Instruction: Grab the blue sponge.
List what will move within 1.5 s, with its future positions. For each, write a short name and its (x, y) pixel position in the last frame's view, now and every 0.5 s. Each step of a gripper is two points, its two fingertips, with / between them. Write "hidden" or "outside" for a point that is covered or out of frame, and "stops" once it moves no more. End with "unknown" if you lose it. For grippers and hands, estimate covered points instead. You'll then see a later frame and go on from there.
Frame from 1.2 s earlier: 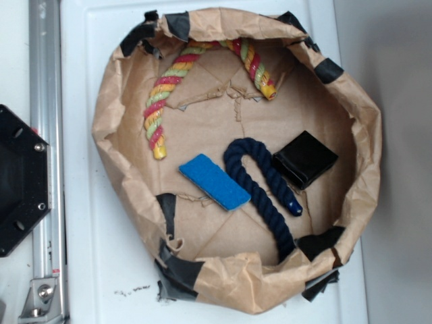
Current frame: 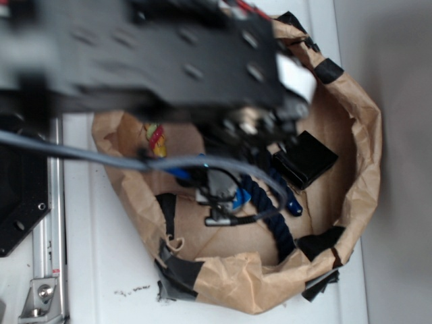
black robot gripper: (242, 108)/(217, 155) (236, 157)/(211, 211) (232, 162)/(211, 202) (223, 156)/(209, 184)

